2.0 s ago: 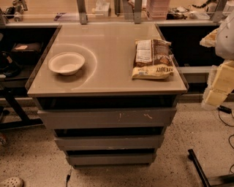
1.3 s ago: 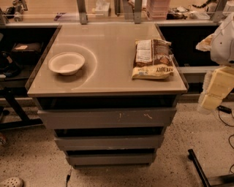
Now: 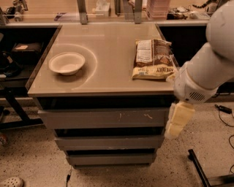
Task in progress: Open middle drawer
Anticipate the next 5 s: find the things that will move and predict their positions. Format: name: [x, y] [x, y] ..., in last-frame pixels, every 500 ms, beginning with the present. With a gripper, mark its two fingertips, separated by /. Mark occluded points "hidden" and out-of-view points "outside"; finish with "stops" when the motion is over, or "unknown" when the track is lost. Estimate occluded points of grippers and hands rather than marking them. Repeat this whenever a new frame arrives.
robot gripper with yellow fingers: [169, 136]/[167, 80] [152, 158]/[153, 105] [146, 166]/[148, 114] [137, 179]/[142, 131] [126, 186]/[133, 145] [124, 185]/[132, 145] [122, 180]/[131, 143] [123, 173]/[132, 139] [126, 167]/[135, 136] [126, 165]/[135, 135] [126, 163]/[135, 134]

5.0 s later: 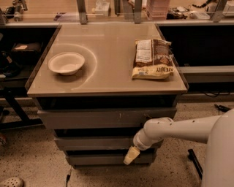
grey wooden drawer: [109, 141] [109, 141] [109, 143] [109, 144] [109, 145] [109, 147] [109, 148] [109, 148] [109, 148] [109, 149] [109, 151]
robot gripper with yellow fingers: [126, 163]/[135, 134] [128, 156]/[135, 137] [131, 148]/[133, 141] [131, 149]/[133, 142] [131, 150]/[133, 144] [131, 153]/[134, 147] [132, 157]/[135, 150] [132, 157]/[135, 150] [132, 157]/[135, 150] [133, 159]/[135, 152] [133, 163]/[136, 155]

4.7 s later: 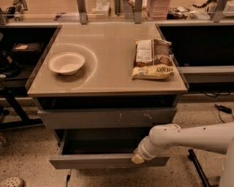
grey wooden drawer: [109, 150] [109, 151] [109, 153] [109, 155] [109, 156] [109, 157] [109, 158] [109, 159] [109, 162] [109, 163] [109, 164]
robot gripper with yellow fingers: [133, 160]/[135, 153] [133, 164]/[136, 156] [134, 167]/[137, 159] [135, 171]/[137, 162] [136, 174]/[138, 165] [136, 176]/[139, 167] [137, 178]/[139, 169] [137, 180]/[139, 171] [138, 184]/[140, 175] [139, 186]/[141, 179] [139, 186]/[141, 179]

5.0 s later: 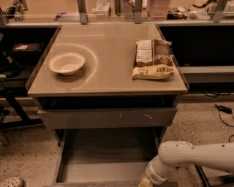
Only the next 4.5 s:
grey wooden drawer: [109, 164] [109, 166] [109, 167] [109, 168] [109, 169] [109, 170] stops
robot gripper with yellow fingers: [139, 186]/[141, 179] [140, 186]/[143, 182] [141, 186]/[143, 185] [141, 186]/[144, 186] outside outside outside outside outside outside

